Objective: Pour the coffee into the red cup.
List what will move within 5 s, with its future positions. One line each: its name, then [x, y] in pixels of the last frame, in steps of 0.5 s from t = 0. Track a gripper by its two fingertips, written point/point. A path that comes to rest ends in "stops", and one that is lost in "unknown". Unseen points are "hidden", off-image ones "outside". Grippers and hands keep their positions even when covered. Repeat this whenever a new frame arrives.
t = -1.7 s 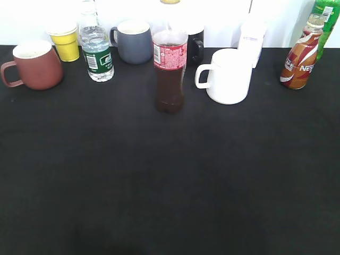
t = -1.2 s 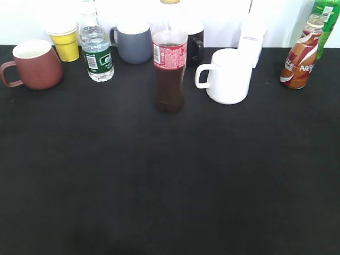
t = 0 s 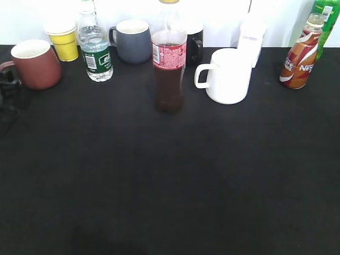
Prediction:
red mug: [33, 64] [32, 64] [26, 65] [51, 83] [77, 100] [81, 103] [81, 104] [81, 104] [81, 104] [86, 114] [91, 122]
Nescafe coffee bottle: [302, 54] [302, 54] [302, 54] [302, 54] [302, 54] [303, 54] [304, 53] [304, 52] [302, 50] [326, 42] [243, 40]
robot's left gripper: outside/[10, 75] [4, 70]/[13, 69] outside/[3, 66] [22, 67]/[26, 68] [61, 81]/[64, 83] [61, 81]/[64, 83] [61, 81]/[64, 83] [61, 81]/[64, 83] [61, 81]/[64, 83] [67, 86]/[71, 88] [76, 91]/[80, 94]
robot's right gripper: outside outside outside outside outside outside [300, 74]/[327, 76] [285, 63]/[312, 64] [281, 60]/[303, 60] [298, 55]/[323, 54] [223, 57]/[249, 43]

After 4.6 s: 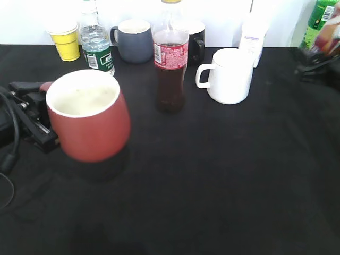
red mug: [87, 115] [92, 123] [116, 155] [117, 158] [116, 154] [116, 151] [116, 151] [116, 152] [116, 153] stops
Nescafe coffee bottle: [328, 41] [231, 40] [158, 45] [153, 58] [152, 65] stops
robot's left gripper: [69, 87]/[73, 90] [76, 91]/[80, 94] [105, 116]/[108, 120] [109, 118]/[112, 122] [104, 110]/[107, 113] [104, 109]/[107, 113] [104, 109]/[107, 113] [104, 109]/[107, 113] [104, 109]/[107, 113] stops
robot's right gripper: [301, 53]/[328, 51] [202, 64]/[227, 49] [140, 82]/[161, 55] [146, 76]/[156, 39] [156, 66]/[160, 29] [159, 62]/[162, 25] [159, 61]/[161, 24] [160, 60]/[161, 24] [160, 58]/[160, 22] [160, 55]/[159, 19] [160, 55]/[159, 19]

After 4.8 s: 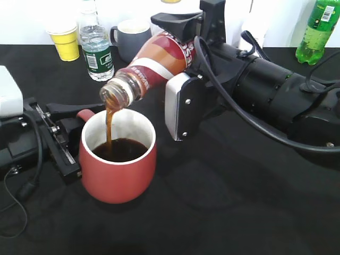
red mug: [117, 155] [117, 155] [117, 155] [114, 145] [92, 110] [35, 69] [32, 61] [31, 62] stops
Nescafe coffee bottle: [154, 65] [154, 65] [154, 64] [172, 38] [191, 30] [194, 30] stops
robot's left gripper: [104, 111]/[108, 116] [104, 111]/[108, 116] [104, 111]/[108, 116] [97, 104]/[102, 108] [76, 88]/[81, 90] outside [7, 57]/[12, 57] [5, 57]/[9, 57] [5, 61]/[15, 61] outside/[14, 70] outside/[4, 80]
robot's right gripper: [160, 55]/[159, 19] [160, 55]/[159, 19] [160, 55]/[159, 18] [156, 53]/[171, 15] [161, 52]/[189, 39] stops

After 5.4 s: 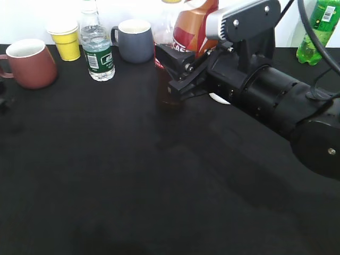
Nescafe coffee bottle: [195, 29] [277, 33] [330, 40] [301, 49] [299, 49] stops
robot's left gripper: outside/[3, 85] [36, 85]/[53, 89] [37, 84]/[53, 89] [41, 84]/[57, 89] [41, 85]/[57, 89] [13, 122]/[32, 125] outside outside outside outside outside
robot's right gripper: [162, 50]/[190, 38] [245, 47]/[275, 43] [307, 54]/[333, 55] [279, 60]/[303, 60] [291, 83]/[319, 83] [314, 120]/outside outside outside stops

